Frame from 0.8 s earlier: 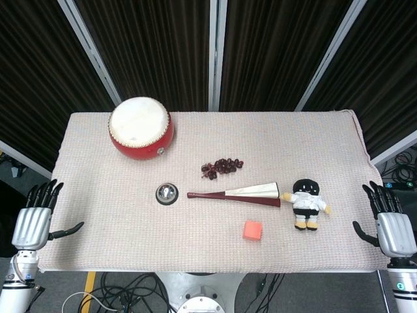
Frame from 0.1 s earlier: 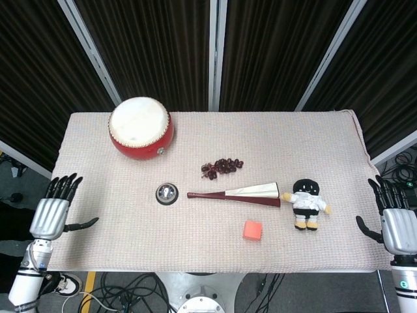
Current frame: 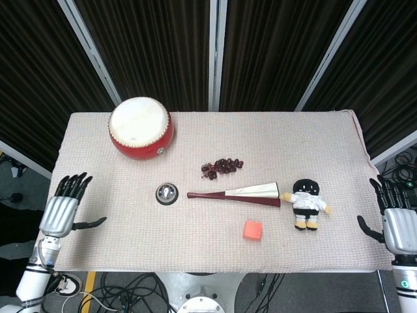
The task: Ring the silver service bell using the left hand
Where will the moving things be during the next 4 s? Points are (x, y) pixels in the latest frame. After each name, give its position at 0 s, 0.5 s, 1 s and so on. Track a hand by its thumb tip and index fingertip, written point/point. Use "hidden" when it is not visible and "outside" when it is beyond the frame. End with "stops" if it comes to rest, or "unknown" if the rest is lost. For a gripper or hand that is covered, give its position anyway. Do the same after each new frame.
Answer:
left robot hand: (106, 218)/(92, 177) (151, 219)/(147, 178) (177, 222)/(178, 183) (182, 219)/(182, 181) (186, 217)/(186, 181) (188, 218)/(188, 182) (186, 220)/(187, 184) (181, 215)/(180, 178) (175, 205)/(172, 166)
right robot hand: (358, 216)/(370, 179) (363, 216)/(375, 179) (364, 215)/(376, 179) (365, 216)/(377, 178) (365, 216)/(378, 178) (366, 216)/(379, 178) (365, 216)/(378, 178) (363, 217)/(375, 179) (361, 218)/(372, 180)

